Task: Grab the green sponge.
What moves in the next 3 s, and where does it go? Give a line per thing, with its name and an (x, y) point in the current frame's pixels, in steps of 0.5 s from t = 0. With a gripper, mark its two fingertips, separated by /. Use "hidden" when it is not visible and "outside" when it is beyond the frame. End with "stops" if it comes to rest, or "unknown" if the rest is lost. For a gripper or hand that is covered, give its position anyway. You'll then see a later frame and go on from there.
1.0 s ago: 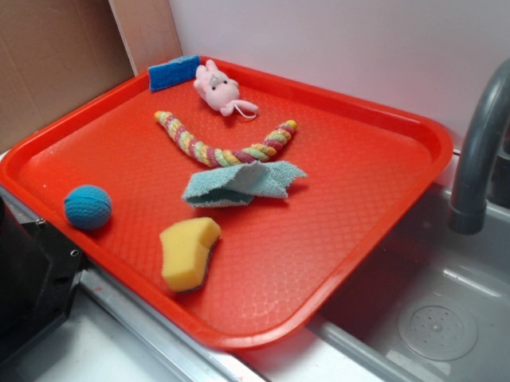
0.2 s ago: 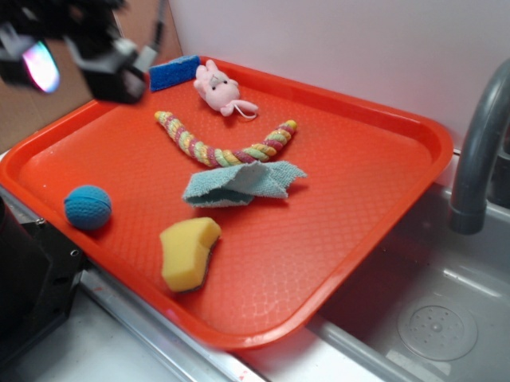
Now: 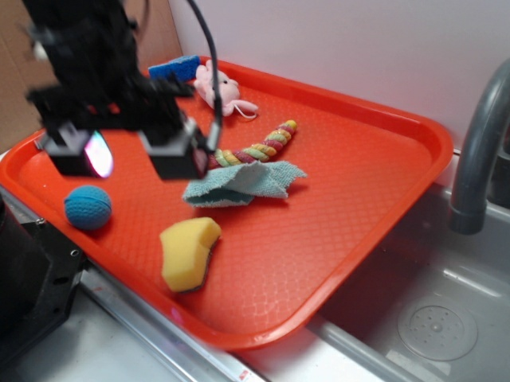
yellow sponge with green scouring pad: (189, 253) (189, 253) (184, 256) (72, 170) (30, 88) (56, 57) (82, 25)
robot's right gripper: (114, 177)/(190, 176) (159, 256)/(228, 258) (171, 275)/(222, 279) (87, 182)/(128, 183) (13, 84)/(47, 89) (104, 45)/(131, 52) (121, 28)/(145, 37)

